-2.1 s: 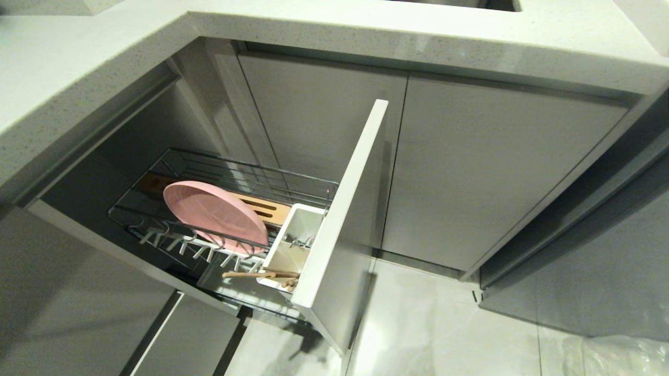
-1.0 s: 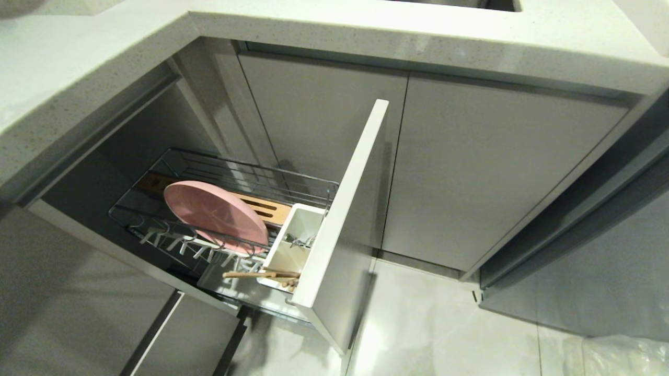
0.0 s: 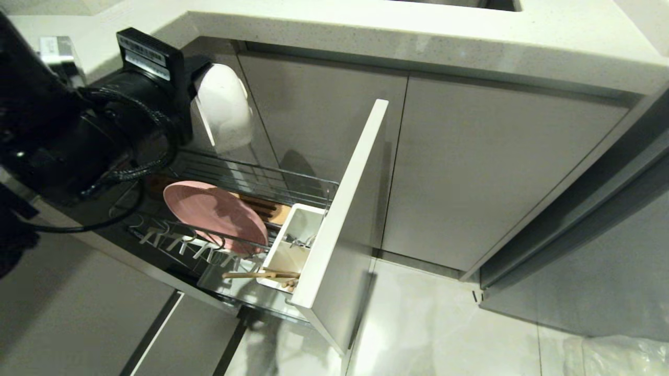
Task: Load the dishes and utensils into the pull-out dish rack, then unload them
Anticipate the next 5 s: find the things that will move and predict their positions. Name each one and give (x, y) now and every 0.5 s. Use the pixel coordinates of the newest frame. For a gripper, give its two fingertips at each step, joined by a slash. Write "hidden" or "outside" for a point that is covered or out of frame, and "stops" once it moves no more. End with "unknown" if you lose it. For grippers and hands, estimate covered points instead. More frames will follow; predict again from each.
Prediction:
white bowl: (223, 107) (244, 130) (266, 154) (280, 167) (287, 169) (290, 172) (292, 174) (292, 173) (292, 170) (291, 172) (290, 175)
robot's left gripper: (211, 72)/(211, 69) (242, 105)/(242, 103) (264, 130)/(264, 128) (278, 143)/(279, 141) (285, 143)/(286, 141) (290, 145)/(291, 144) (292, 149)/(292, 147) (293, 150)/(293, 149) (290, 144)/(290, 142) (292, 148)/(293, 147) (292, 150)/(293, 149)

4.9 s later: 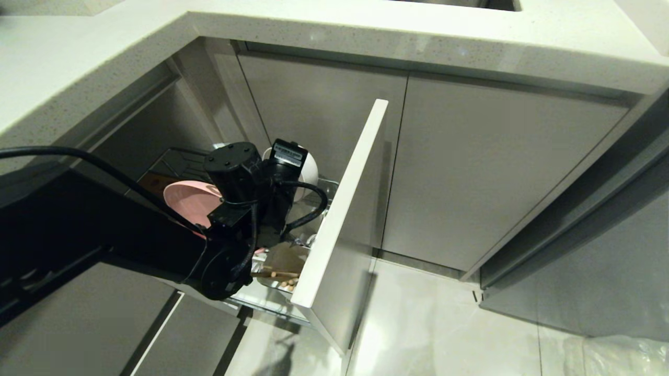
robot's left gripper: (293, 150)/(293, 149) (292, 156)/(295, 149) (287, 163)/(300, 135) (281, 167)/(303, 129) (259, 159)/(285, 111) (253, 150)/(275, 107) (229, 99)/(230, 98) outside outside outside outside

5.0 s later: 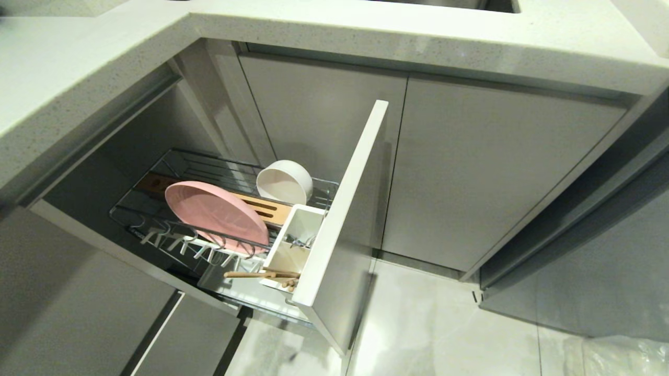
robot's left gripper: outside outside outside outside outside outside outside outside outside (43, 21)/(43, 18) (176, 119)/(177, 117)

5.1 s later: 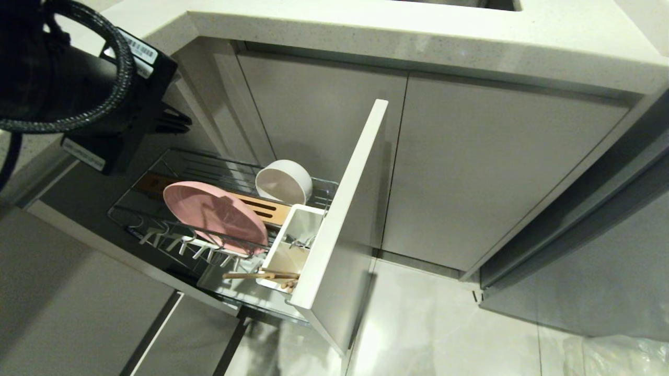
pink plate: (216, 217) (216, 217) (216, 217) (216, 217) (216, 217) (216, 217) (215, 219) (210, 225) (206, 221) (197, 198) (190, 155)
robot's left gripper: (185, 126)/(186, 125) (220, 158)/(221, 157) (228, 173)/(229, 171) (213, 204)/(235, 171) (191, 232)/(227, 184) (197, 241)/(234, 192) (200, 239)/(237, 192) (218, 217)/(223, 210) (216, 215)/(221, 208) (206, 182)/(210, 175) (199, 127)/(203, 118)

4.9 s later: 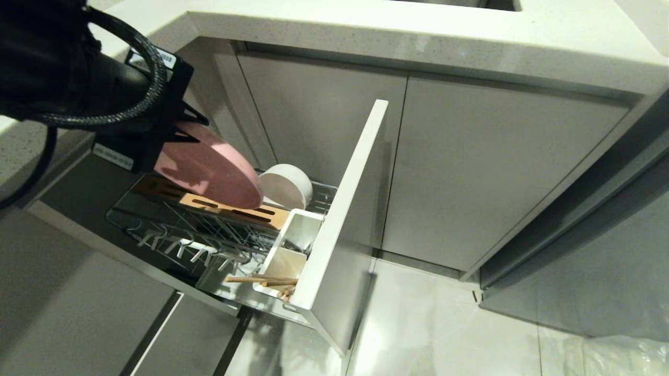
pink plate: (197, 163) (146, 103) hidden hidden hidden hidden hidden hidden hidden hidden hidden
robot's left gripper: (199, 137)/(203, 128) (156, 60)/(161, 47) (9, 6)/outside outside outside outside outside outside outside outside outside

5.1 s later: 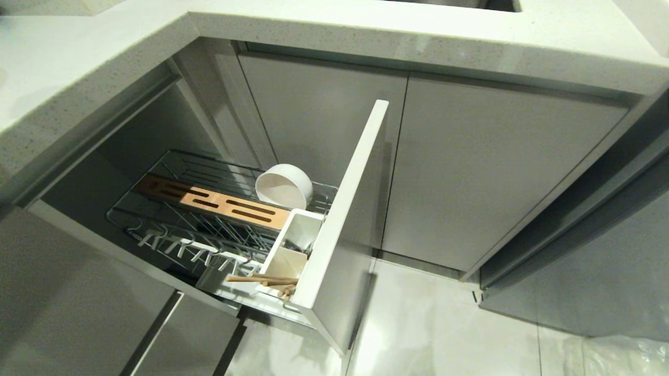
white bowl: (283, 188) (283, 188) (283, 188) (283, 188) (283, 188) (283, 188) (281, 188) (275, 186) (268, 184) (259, 175) (238, 150)
robot's left gripper: outside outside (105, 167)/(106, 166) (208, 199)/(217, 192) (245, 205)/(279, 180) (255, 202)/(293, 172) (263, 194)/(299, 162) (269, 188)/(299, 162) (284, 176)/(288, 173) (279, 166)/(282, 163) (267, 138)/(267, 137)

